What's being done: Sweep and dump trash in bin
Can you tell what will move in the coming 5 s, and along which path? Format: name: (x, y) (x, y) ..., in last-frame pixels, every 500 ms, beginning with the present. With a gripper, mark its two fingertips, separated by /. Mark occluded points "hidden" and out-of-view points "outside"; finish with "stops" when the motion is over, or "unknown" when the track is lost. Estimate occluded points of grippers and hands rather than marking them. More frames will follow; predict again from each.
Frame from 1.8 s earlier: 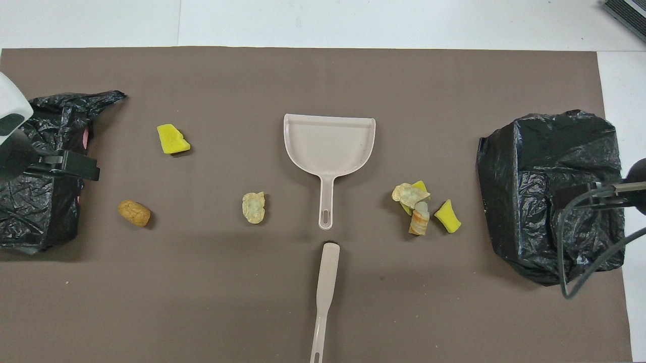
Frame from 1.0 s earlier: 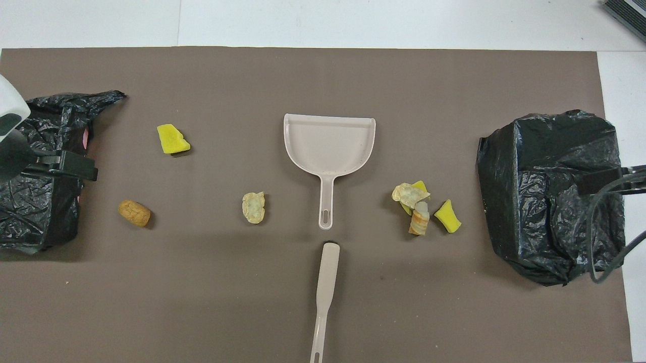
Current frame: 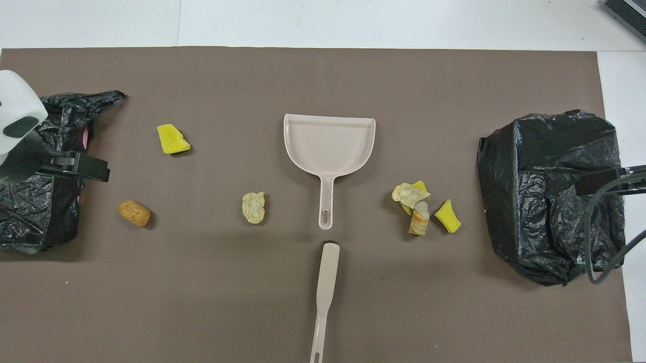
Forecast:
beige hand brush: (325, 300) (325, 300) (325, 300) (325, 300) (325, 300) (325, 300) (324, 301) (302, 288) (259, 254) (189, 238) (114, 224)
robot's left gripper: (130, 179)/(78, 171) (228, 222)/(182, 206) (298, 281)/(257, 263) (334, 320)/(297, 304) (341, 335)/(304, 320) (336, 338)/(306, 328) (328, 336)/(309, 330) (307, 326)/(297, 324) (263, 282)/(252, 282) (214, 244)/(202, 245) (121, 242)/(108, 246)
robot's right gripper: (640, 183)/(581, 187) (639, 192)/(580, 196) (637, 198)/(579, 203) (635, 203)/(578, 208) (635, 203)/(578, 209) (635, 203)/(578, 209) (635, 203)/(578, 209) (635, 203)/(578, 209) (634, 203)/(577, 209) (559, 190)/(506, 193) (442, 173)/(397, 173)

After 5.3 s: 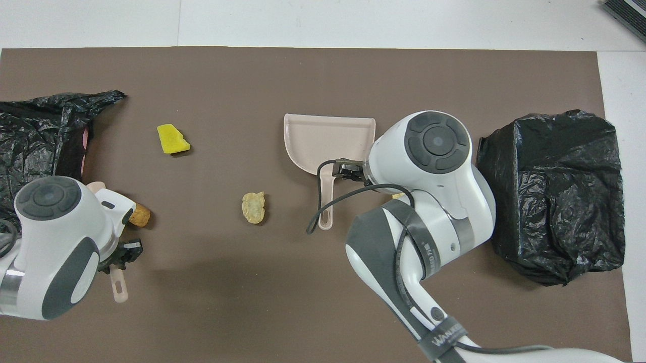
beige dustpan: (329, 161) (329, 161) (329, 161) (333, 159) (351, 137) (345, 178) (335, 202) (326, 203) (321, 204) (317, 209) (317, 209)
beige hand brush: (108, 242) (143, 236) (196, 236) (208, 228) (156, 204) (123, 178) (151, 183) (177, 205) (196, 227) (214, 234) (257, 245)
yellow sponge piece: (173, 139) (173, 139) (173, 139) (173, 139) (173, 139) (173, 139) (185, 158) (207, 178) (219, 193) (235, 199) (277, 210)
brown nugget: (134, 213) (160, 209) (217, 210) (237, 214) (237, 214) (237, 214) (237, 214) (237, 214) (239, 214) (252, 221) (286, 236)
rounded bread piece: (253, 207) (253, 207) (253, 207) (258, 207) (258, 207) (258, 207) (258, 207) (258, 207) (260, 207) (272, 208) (298, 209)
robot's left gripper: (119, 264)/(107, 268) (154, 259)/(142, 262) (197, 262)/(186, 261) (205, 256)/(194, 254) (154, 233)/(142, 232) (118, 205)/(107, 203) (142, 205)/(132, 201) (169, 228)/(159, 224) (199, 253)/(188, 252) (212, 258)/(201, 257) (262, 273)/(252, 272)
robot's right gripper: (387, 180)/(346, 174) (343, 201)/(305, 196) (345, 201)/(310, 197) (335, 199)/(322, 197) (383, 184)/(370, 187) (401, 204)/(394, 215) (384, 225)/(379, 237) (382, 220)/(377, 232) (376, 221)/(371, 233) (370, 226)/(366, 238) (370, 226)/(366, 238)

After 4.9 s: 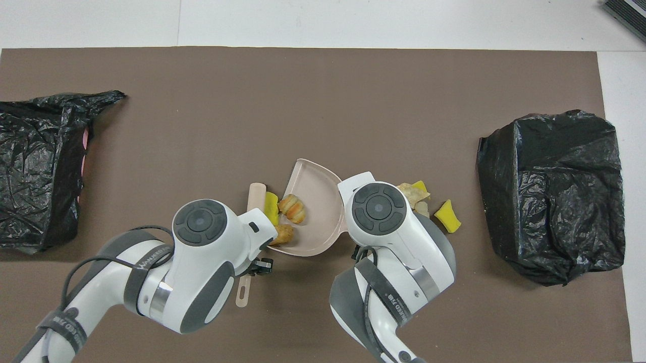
beige dustpan: (317, 209) (317, 208) (325, 203) (375, 181) (503, 175) (593, 182) (618, 189) (616, 188) (611, 189) (604, 205) (612, 210)
beige hand brush: (251, 243) (275, 251) (234, 228) (225, 230) (263, 257) (299, 295) (304, 300) stops
yellow sponge piece: (270, 209) (308, 214) (314, 209) (362, 187) (483, 183) (578, 189) (595, 195) (554, 207) (553, 209) (548, 216) (548, 219)
brown nugget: (280, 235) (312, 239) (318, 234) (364, 214) (489, 214) (584, 218) (596, 223) (551, 238) (538, 237) stops
rounded bread piece: (292, 209) (327, 209) (335, 204) (385, 183) (507, 178) (603, 182) (618, 181) (568, 187) (558, 187) (532, 195) (532, 199)
robot's left gripper: (252, 269)/(242, 268) (278, 279)/(268, 277) (233, 252)/(222, 252) (226, 254)/(215, 255) (271, 280)/(260, 281) (308, 329)/(297, 330) (316, 319)/(293, 323) (290, 254)/(250, 263) (222, 195)/(179, 201) (145, 175)/(96, 175) (115, 162)/(61, 162)
robot's right gripper: (370, 226)/(366, 238) (370, 226)/(366, 238) (374, 222)/(369, 233) (425, 206)/(419, 219) (578, 196)/(574, 210) outside outside outside outside outside outside

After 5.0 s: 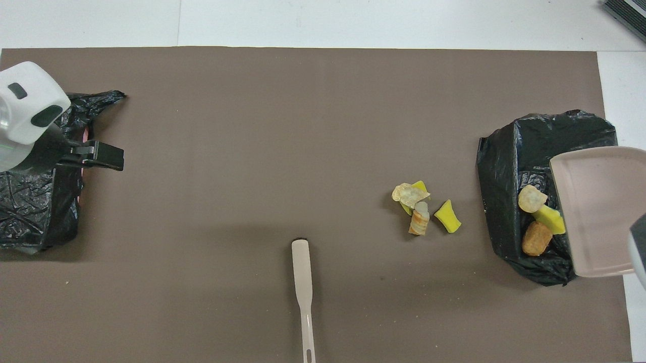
beige dustpan: (614, 211) (515, 164) (408, 136) (323, 119) (300, 131) stops
robot's left gripper: (116, 163)/(62, 162) (95, 166)/(42, 166) (96, 169)/(43, 169) (95, 172)/(42, 170) (95, 173)/(42, 170) (98, 174)/(45, 172) (132, 169)/(81, 164) (205, 161)/(160, 160) (258, 155)/(216, 157) (299, 156)/(259, 160) (321, 165)/(285, 170)
robot's right gripper: outside (601, 197)/(589, 212) (442, 190)/(427, 195) (336, 162)/(323, 161) (309, 170)/(297, 170) (314, 160)/(290, 160) (356, 190)/(311, 196) (338, 272)/(293, 281) (335, 312)/(295, 321) (330, 329)/(291, 337) (326, 331)/(289, 340)

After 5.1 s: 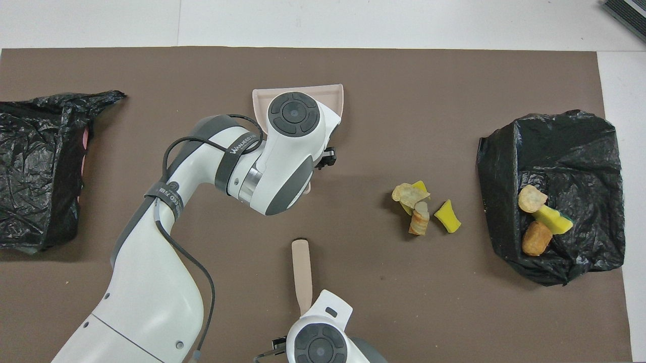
beige dustpan: (299, 128) (295, 127) (288, 122) (285, 128) (297, 153) (314, 186) (327, 210) (330, 216) (328, 215) (324, 203) (305, 180)
beige hand brush: (304, 299) (301, 302) (331, 297) (415, 274) (451, 245) (467, 226) (459, 223) (411, 224) (373, 223) (400, 219) (421, 278)
pale bread piece: (409, 194) (409, 194) (409, 194) (409, 194) (409, 194) (409, 194) (405, 194) (375, 200) (324, 218) (316, 209) (294, 188)
yellow sponge chunk: (414, 197) (414, 197) (414, 197) (414, 197) (414, 197) (414, 197) (411, 196) (386, 196) (344, 199) (334, 181) (311, 158)
striped bread piece: (419, 219) (419, 219) (419, 219) (419, 219) (419, 219) (419, 219) (414, 220) (386, 228) (358, 242) (358, 227) (336, 203)
yellow sponge wedge: (447, 216) (447, 216) (447, 216) (447, 216) (447, 216) (447, 216) (440, 216) (397, 220) (354, 221) (349, 203) (326, 179)
robot's left gripper: (319, 164)/(286, 169) (308, 161)/(295, 163) (280, 152)/(267, 152) (251, 164)/(240, 157) (241, 176)/(236, 164) (262, 191)/(260, 178) (280, 220)/(279, 207) (282, 233)/(279, 220) (284, 232)/(281, 219) (276, 222)/(274, 210) (250, 197)/(247, 185)
robot's right gripper: (324, 331)/(290, 340) (313, 333)/(302, 336) (340, 334)/(328, 337) (424, 313)/(411, 314) (484, 261)/(471, 262) (483, 246)/(472, 248) (477, 251)/(466, 252) (416, 251)/(406, 252) (382, 253)/(372, 253) (411, 255)/(399, 256) (435, 319)/(421, 320)

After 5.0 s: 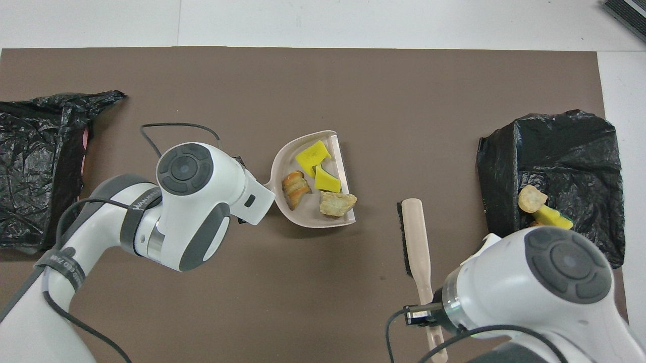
beige dustpan: (306, 180) (245, 145) (161, 128) (55, 145) (8, 151) hidden hidden (2, 162) (54, 154) (140, 146) (184, 145)
beige hand brush: (422, 277) (383, 289) (351, 296) (342, 298) stops
pale bread piece: (295, 189) (237, 157) (156, 143) (45, 156) hidden hidden (4, 191) hidden hidden hidden hidden
yellow sponge chunk: (312, 158) (252, 119) (171, 100) (62, 113) hidden (0, 136) (4, 126) hidden (3, 116) hidden hidden
striped bread piece: (337, 204) (281, 171) (199, 157) (90, 173) (24, 177) (29, 206) (35, 218) (35, 218) (35, 218) hidden hidden
yellow sponge wedge: (327, 179) (268, 143) (185, 127) (73, 142) (11, 151) (4, 163) (5, 162) hidden hidden hidden hidden
robot's left gripper: (251, 198)/(248, 185) (190, 165)/(187, 151) (95, 147)/(93, 132) outside outside outside outside outside outside (85, 191)/(73, 180) (195, 197)/(179, 193)
robot's right gripper: (435, 318)/(421, 319) (407, 331)/(394, 332) (358, 330)/(346, 331) (350, 331)/(339, 332) (348, 331)/(337, 331) (357, 320)/(322, 322) (372, 276)/(332, 274) (410, 242)/(368, 241) (474, 213)/(431, 214) (535, 190)/(488, 190) (605, 190)/(550, 187)

